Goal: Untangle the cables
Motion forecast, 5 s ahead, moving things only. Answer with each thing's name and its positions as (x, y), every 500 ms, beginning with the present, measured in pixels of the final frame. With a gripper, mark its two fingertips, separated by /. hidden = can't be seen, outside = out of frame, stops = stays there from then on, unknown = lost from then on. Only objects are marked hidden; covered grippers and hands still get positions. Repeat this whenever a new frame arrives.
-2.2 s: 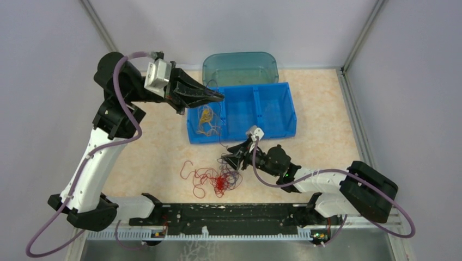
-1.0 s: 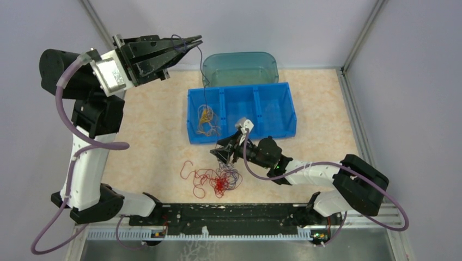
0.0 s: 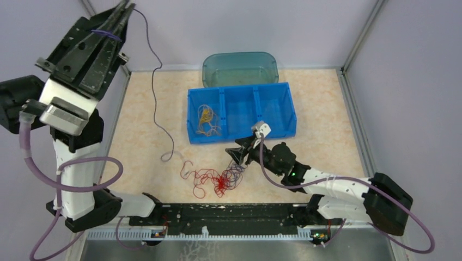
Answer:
purple cable: (154, 81) (213, 90) (224, 96) (237, 92) (242, 98) (245, 106) (244, 120) (243, 124) stops
robot's left gripper: outside (217, 39)/(217, 39) (233, 46)/(233, 46) (247, 57)/(247, 57) (253, 59)/(253, 59) (247, 73)/(247, 73) (247, 94)/(247, 96) (238, 97)/(243, 113) (220, 103)/(225, 123) (214, 118)/(219, 138) (213, 127)/(218, 148)
robot's right gripper: (226, 148)/(235, 140) (231, 135)/(243, 126) (242, 127)/(254, 121) (251, 120)/(265, 117) (258, 120)/(272, 118) (261, 120)/(274, 119) (265, 122)/(278, 122) (262, 123)/(276, 122) (239, 148)/(250, 145) (230, 159)/(235, 157) (228, 142)/(228, 142)

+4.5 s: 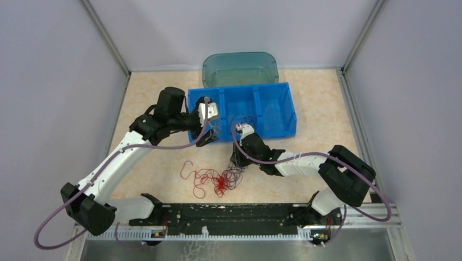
purple cable: (234, 171) (233, 162) (231, 157) (226, 155) (224, 153) (223, 148) (223, 145) (223, 141) (220, 128) (218, 109) (215, 95)
purple cable: (232, 175) (231, 172) (230, 167) (227, 165) (226, 164) (224, 161) (224, 159) (226, 158) (229, 161) (236, 167) (234, 165)
robot's left gripper: (214, 118)/(219, 138) (213, 127)/(218, 149) (219, 129)/(222, 152) (225, 137)/(223, 158) (227, 145)/(226, 146) (227, 137)/(227, 137) (227, 126)/(227, 126) (228, 124)/(228, 124) (229, 109)/(229, 109) (225, 89)/(225, 89) (209, 45)/(209, 45)
robot's right gripper: (231, 159)/(234, 158) (227, 141)/(227, 141) (219, 140)/(220, 139) (211, 132)/(211, 132) (207, 130)/(207, 129) (227, 139)/(234, 126) (223, 135)/(233, 122) (218, 124)/(230, 113) (212, 130)/(222, 122) (223, 147)/(231, 140) (243, 135)/(256, 128)

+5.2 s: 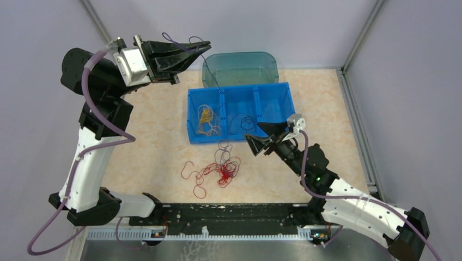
purple cable: (213, 90) (209, 83) (204, 74) (168, 57) (165, 51) (215, 92) (229, 92) (236, 103) (240, 119) (241, 123) (241, 125)
purple cable: (229, 160) (227, 161) (228, 163) (231, 166) (237, 168) stops
robot's left gripper: (209, 43)/(209, 43) (207, 33)/(207, 33) (200, 23)/(200, 23) outside outside (218, 51)/(218, 51) (238, 60)/(238, 60) (243, 70)/(243, 70) (243, 82)/(245, 91) (235, 86)/(241, 104) (220, 104)/(225, 125)
robot's right gripper: (244, 132)/(257, 122) (213, 135)/(223, 121) (203, 140)/(209, 130) (209, 152)/(214, 145) (217, 156)/(226, 150) (230, 129)/(243, 120) (252, 117)/(268, 115) (262, 117)/(279, 117) (268, 118)/(285, 119) (265, 120)/(282, 121) (245, 148)/(257, 147)

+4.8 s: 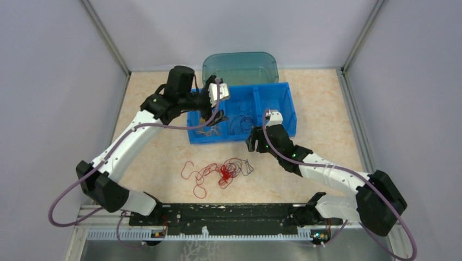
red cable: (214, 174) (214, 174) (213, 174) (211, 174) (209, 173) (209, 169) (210, 164) (215, 156) (219, 157) (217, 163) (212, 168)
purple cable: (240, 167) (240, 167) (239, 166) (229, 157) (219, 148) (218, 141) (219, 135) (221, 128) (218, 121) (215, 113) (210, 102)
robot's left gripper: (224, 96)/(229, 118) (217, 107)/(222, 130) (216, 107)/(221, 130) (220, 115)/(222, 140) (226, 125)/(226, 146) (228, 139)/(228, 139) (231, 125)/(231, 125) (233, 117)/(233, 117) (232, 112)/(232, 112) (230, 99)/(230, 99) (227, 80)/(227, 80)
robot's right gripper: (247, 140)/(261, 138) (243, 158)/(253, 158) (247, 158)/(247, 158) (234, 119)/(235, 119) (219, 119)/(220, 119) (214, 122)/(215, 121) (231, 145)/(237, 125) (217, 144)/(223, 126) (207, 132)/(209, 125) (211, 146)/(213, 141) (215, 154)/(217, 150)

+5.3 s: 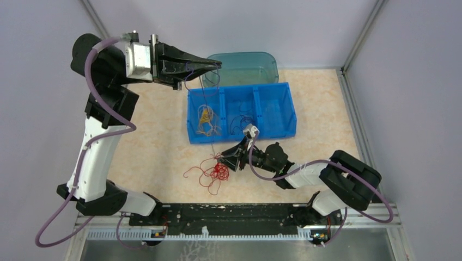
purple cable: (204, 90) (186, 61) (196, 58) (232, 71) (242, 73) (236, 72) (228, 64) (230, 64) (237, 78) (242, 84) (238, 75)
robot's left gripper: (221, 63)/(221, 63) (198, 25)/(198, 25) (210, 30)/(210, 30) (241, 46)/(241, 46) (254, 51)/(254, 51) (245, 50)/(245, 50) (232, 39)/(232, 39) (239, 37)/(239, 37) (243, 63)/(243, 63) (246, 51)/(246, 51) (245, 45)/(245, 45)
robot's right gripper: (217, 159)/(221, 153) (223, 161)/(228, 154) (229, 154)/(237, 147) (251, 137)/(262, 135) (272, 130)/(283, 132) stops

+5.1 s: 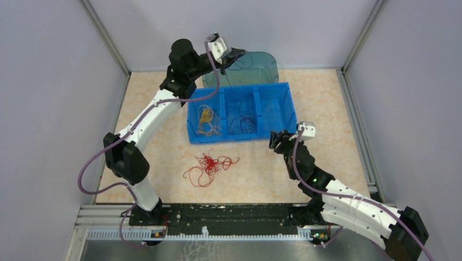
red cable: (209, 167) (209, 167) (209, 167) (209, 167) (209, 167) (209, 168) (207, 165) (205, 161) (206, 157) (212, 153) (214, 152)
purple cable: (237, 72) (238, 94) (238, 114) (238, 123) (238, 123) (238, 123) (238, 123) (238, 123) (238, 123) hidden hidden
robot's left gripper: (245, 52)/(245, 52) (247, 71)/(247, 71) (244, 92)/(246, 97) (236, 87)/(242, 99) (199, 86)/(208, 104) (186, 128)/(192, 148) (187, 137)/(189, 158) (188, 137)/(190, 158) (196, 128)/(200, 148) (202, 133)/(203, 151) (205, 143)/(205, 149)
robot's right gripper: (272, 130)/(283, 131) (273, 130)/(283, 131) (273, 130)/(283, 131) (267, 125)/(277, 126) (227, 146)/(236, 140) (206, 161)/(213, 155) (199, 154)/(206, 149) (202, 150)/(202, 150) (200, 126)/(200, 126) (202, 124)/(202, 124) (212, 122)/(212, 122)

